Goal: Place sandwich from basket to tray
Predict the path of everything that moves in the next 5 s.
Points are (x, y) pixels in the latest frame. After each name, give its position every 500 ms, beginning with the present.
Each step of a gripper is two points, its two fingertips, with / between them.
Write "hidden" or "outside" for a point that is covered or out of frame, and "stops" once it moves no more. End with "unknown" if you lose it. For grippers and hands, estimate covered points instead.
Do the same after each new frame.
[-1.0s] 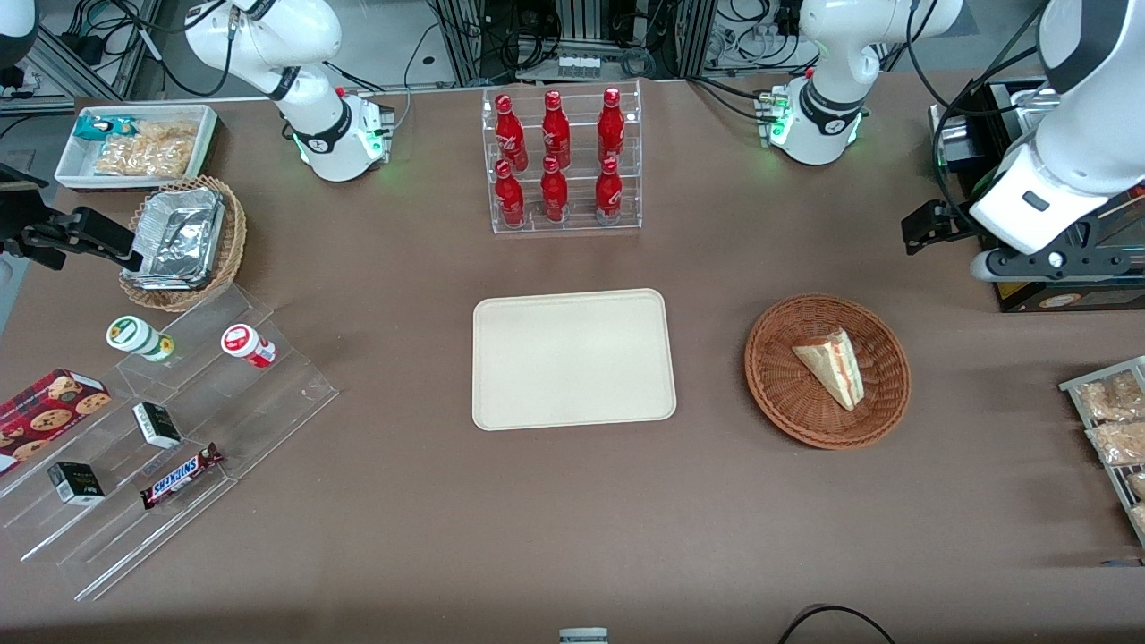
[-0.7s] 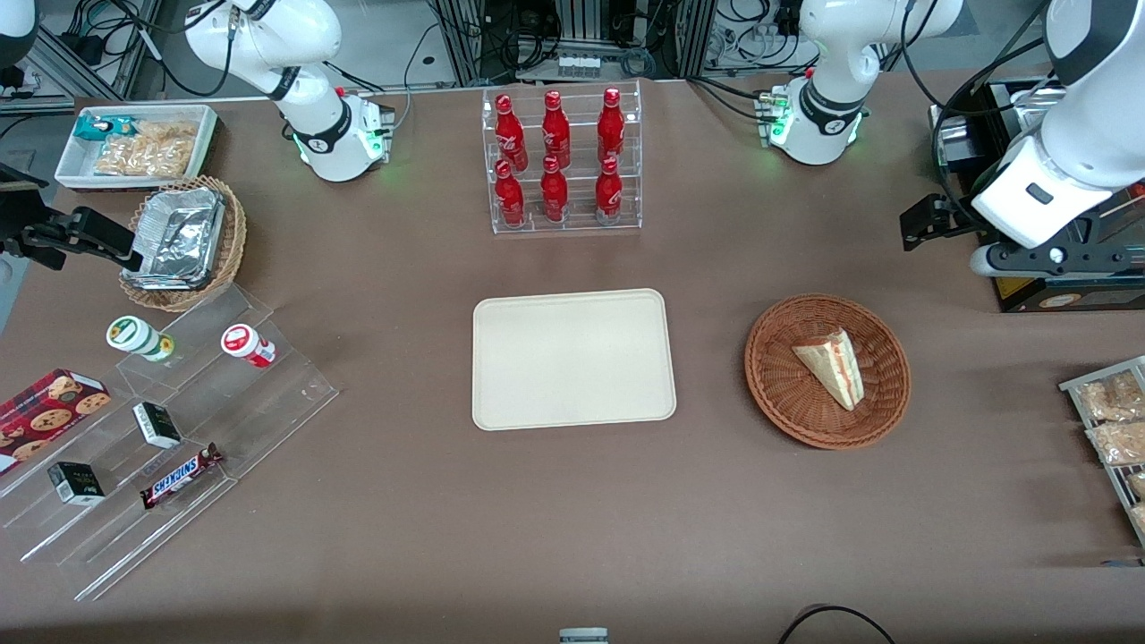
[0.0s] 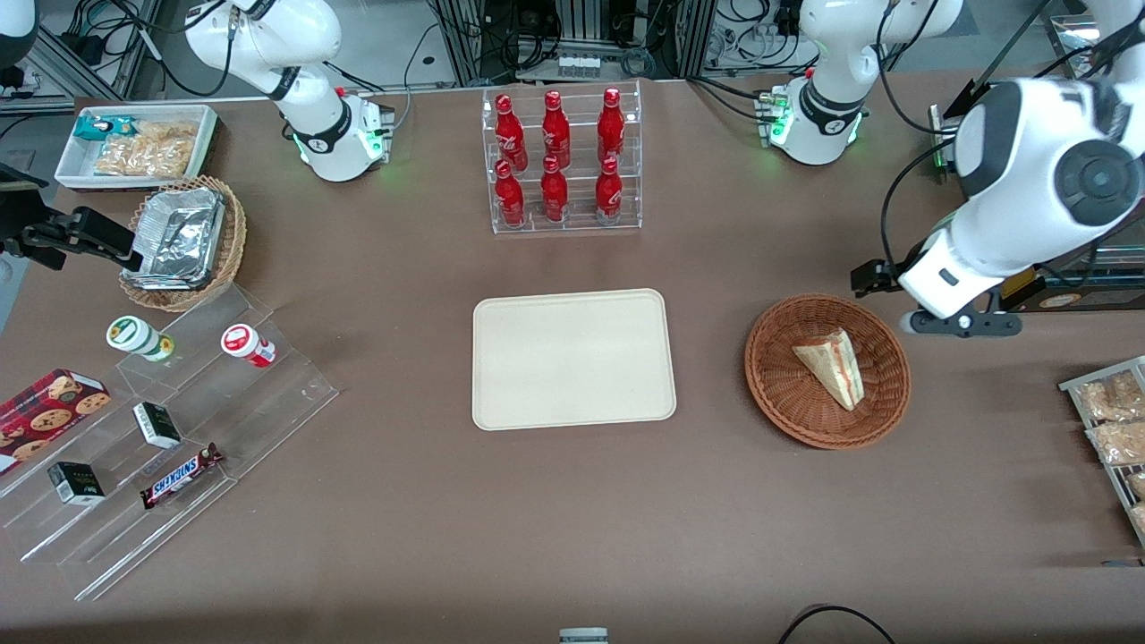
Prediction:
triangular sandwich: (832, 367) (832, 367) (832, 367) (832, 369) (832, 372) (821, 368) (743, 365) (648, 369) (586, 358) (569, 354) (569, 354)
gripper: (859, 293)/(919, 295) (835, 322)/(888, 320) (831, 350)/(872, 327) (820, 365)/(855, 337) (822, 366)/(842, 347) (821, 355)/(831, 349) (744, 347)/(752, 345) (650, 349)/(658, 348) (583, 336)/(591, 334) (564, 335)/(577, 334) (557, 348)/(603, 339)

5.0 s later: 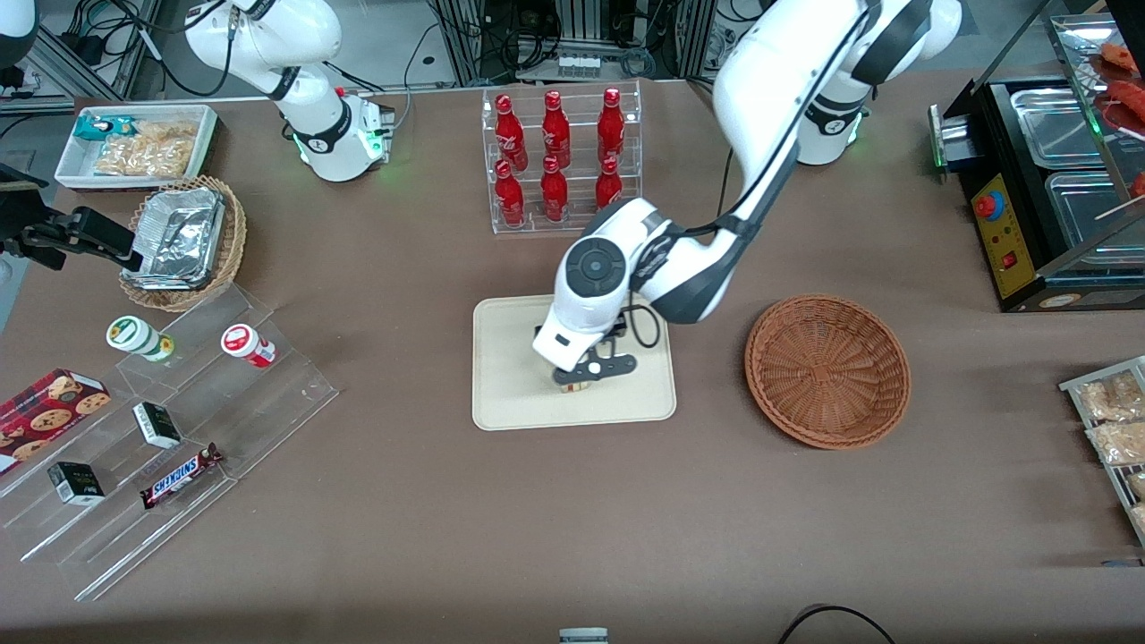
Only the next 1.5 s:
gripper: (555, 348)/(600, 340) (650, 359)/(702, 342) (750, 358)/(806, 346) (843, 308)/(904, 300)

